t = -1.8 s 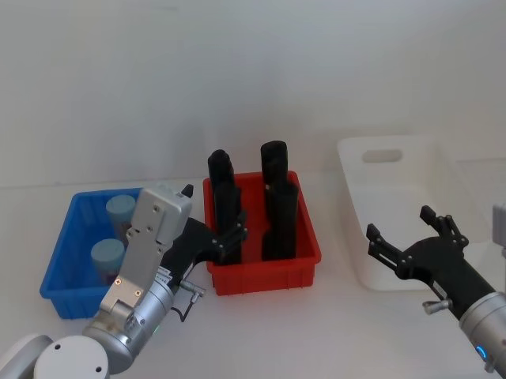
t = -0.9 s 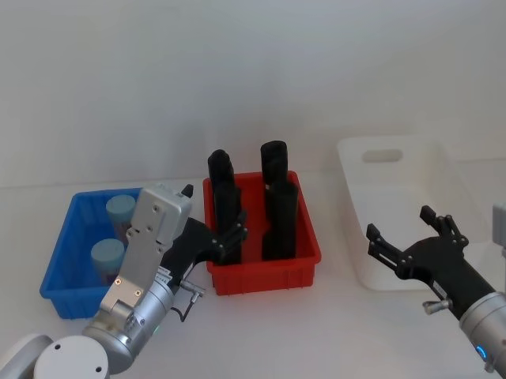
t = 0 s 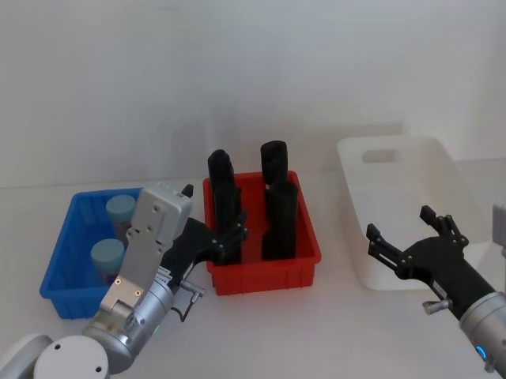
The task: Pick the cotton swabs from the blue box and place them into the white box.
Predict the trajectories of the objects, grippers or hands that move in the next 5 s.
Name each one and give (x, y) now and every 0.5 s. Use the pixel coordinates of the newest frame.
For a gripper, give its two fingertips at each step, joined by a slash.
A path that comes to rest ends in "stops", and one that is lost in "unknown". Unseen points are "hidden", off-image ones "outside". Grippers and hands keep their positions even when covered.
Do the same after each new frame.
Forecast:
cotton swab jar with blue lid: (111, 262) (111, 262) (111, 262) (111, 262) (111, 262) (111, 262) (112, 258) (115, 247) (122, 225) (151, 198) (193, 190)
robot's left gripper: (189, 192)/(240, 216) (179, 187)/(231, 209) (148, 193)/(197, 207) (113, 211)/(161, 219) (94, 225)/(141, 231) (84, 236)/(130, 242) (83, 245)/(124, 249) (95, 242)/(125, 245) (103, 204)/(135, 210) (134, 171)/(165, 181) (180, 161)/(209, 177)

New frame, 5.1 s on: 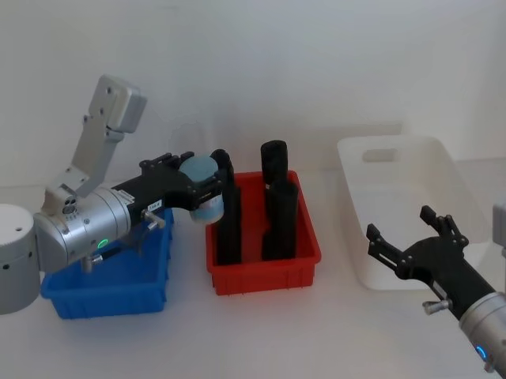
cotton swab jar with blue lid: (202, 189) (226, 189) (233, 189) (237, 189) (238, 189) (238, 189) (238, 189) (238, 186) (249, 181) (273, 173) (337, 161)
robot's left gripper: (191, 160)/(220, 176) (218, 158)/(246, 176) (226, 158)/(253, 176) (228, 158)/(256, 176) (229, 158)/(256, 176) (229, 158)/(256, 176) (229, 158)/(256, 176) (225, 155)/(260, 179) stops
robot's right gripper: (371, 229)/(422, 211) (371, 229)/(421, 211) (344, 233)/(394, 208) (288, 239)/(332, 205) (259, 233)/(301, 198) (234, 222)/(276, 187) (220, 209)/(255, 181) (218, 200)/(245, 179) (220, 197)/(247, 177) (248, 187)/(277, 169) (312, 174)/(344, 160)

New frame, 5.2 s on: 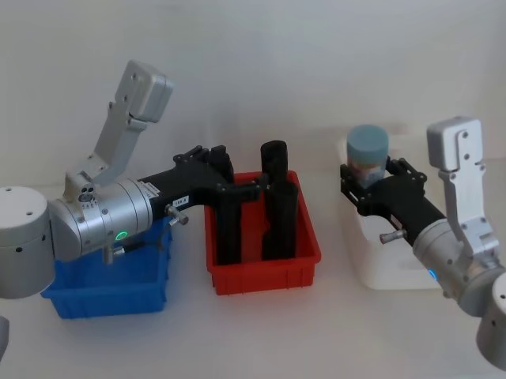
cotton swab jar with blue lid: (367, 156) (433, 163) (436, 223) (437, 249) (437, 251) stops
robot's left gripper: (222, 154)/(262, 181) (222, 154)/(262, 181) (222, 154)/(262, 181) (222, 154)/(262, 181) (222, 154)/(262, 181) (222, 154)/(262, 181) (215, 163)/(258, 190) (203, 175)/(250, 202) (192, 188)/(243, 213) (189, 192)/(240, 216) (189, 192)/(240, 216)
robot's right gripper: (345, 168)/(377, 156) (411, 173)/(444, 167) (426, 196)/(456, 191) (418, 205)/(464, 196) (425, 188)/(473, 180) (435, 174)/(485, 166) (419, 186)/(470, 176) (391, 211)/(442, 196) (371, 229)/(422, 211) stops

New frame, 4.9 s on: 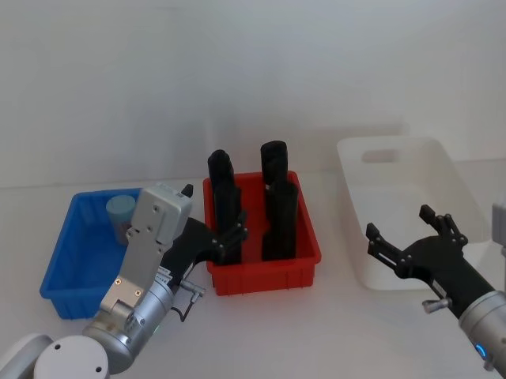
black garbage bag roll: (281, 222) (281, 222) (281, 222) (281, 222) (281, 222) (278, 221) (280, 209) (314, 189) (350, 168) (386, 147) (397, 199)
robot's right gripper: (370, 228)/(421, 210) (356, 222)/(404, 203) (318, 219)/(361, 197) (279, 218)/(318, 196) (259, 214)/(296, 191) (258, 206)/(282, 191) (264, 187)/(279, 179) (281, 143)/(296, 136) (322, 117)/(339, 110) (376, 117)/(393, 111) (382, 126)/(414, 116)

